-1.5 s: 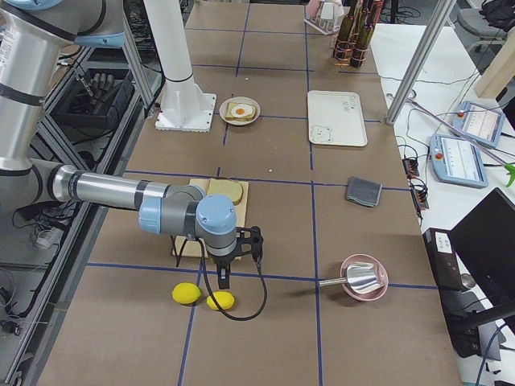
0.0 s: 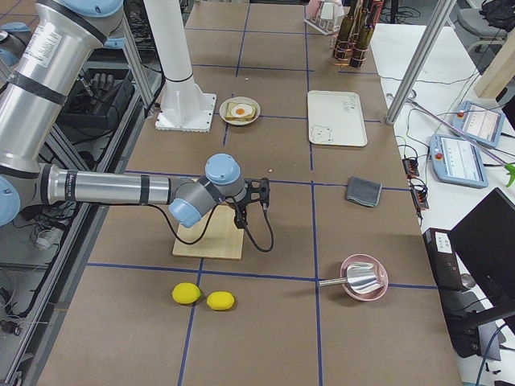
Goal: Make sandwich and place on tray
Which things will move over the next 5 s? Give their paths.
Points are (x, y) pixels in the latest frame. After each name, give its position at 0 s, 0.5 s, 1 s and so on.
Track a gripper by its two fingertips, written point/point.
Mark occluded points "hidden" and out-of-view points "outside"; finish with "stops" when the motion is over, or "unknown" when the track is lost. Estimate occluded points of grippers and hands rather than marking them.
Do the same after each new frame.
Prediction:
plain bread slice: hidden hidden hidden (224, 191) (224, 191) (224, 184) (224, 177) (231, 152) (244, 118) (245, 105) (245, 103)
left gripper: (241, 228)/(241, 225) (234, 222)/(235, 217) (227, 216)/(229, 209) (222, 210)/(223, 203) (221, 209)/(222, 204) (221, 201)/(222, 196) (221, 191)/(222, 186) (227, 165)/(228, 161) (242, 131)/(243, 128) (244, 112)/(244, 109) (245, 111)/(246, 107)

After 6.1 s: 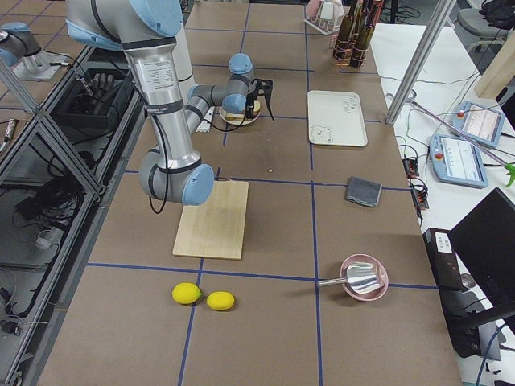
plain bread slice: (245, 105) (245, 105) (245, 105) (245, 105) (245, 105) (245, 105) (245, 105) (245, 105) (264, 101) (289, 97) (315, 93)
round white plate: (240, 111) (240, 111) (240, 111) (240, 111) (240, 111) (240, 111) (240, 111) (240, 111) (259, 109) (283, 105) (308, 102)
bread slice with fried egg: (240, 112) (240, 112) (240, 112) (240, 112) (240, 112) (240, 112) (240, 112) (240, 112) (259, 109) (284, 106) (310, 102)
left gripper: (249, 118)/(249, 112) (267, 148)/(268, 143) (284, 176)/(285, 173) (260, 236)/(260, 232) (238, 284)/(238, 281) (233, 290)/(233, 287) (228, 295)/(228, 292) (228, 297)/(228, 294) (226, 299)/(227, 296) (225, 302)/(225, 299) (223, 305)/(224, 301)
right gripper: outside outside outside outside (260, 59)/(265, 57) (251, 77)/(255, 75) (242, 94)/(244, 92) (240, 96)/(242, 95) (258, 94)/(259, 92) (282, 90)/(283, 88) (306, 86)/(307, 85)

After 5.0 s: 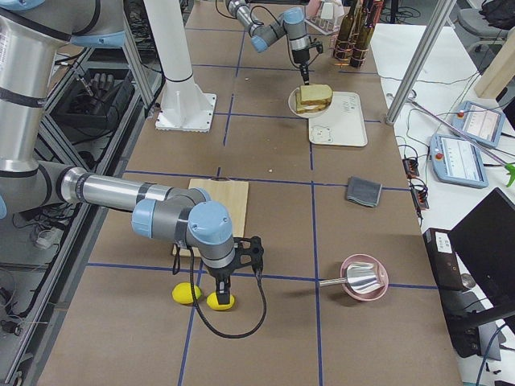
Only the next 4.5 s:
plain bread slice: (315, 93) (336, 103) (339, 105) stops
round white plate: (309, 102) (330, 111) (333, 113) stops
bread slice with fried egg: (311, 102) (331, 112) (334, 114) stops
right gripper: (307, 86)/(308, 84) (327, 95)/(328, 92) (317, 81)/(320, 77) (304, 65)/(308, 58) (295, 55)/(301, 47) outside outside outside outside outside

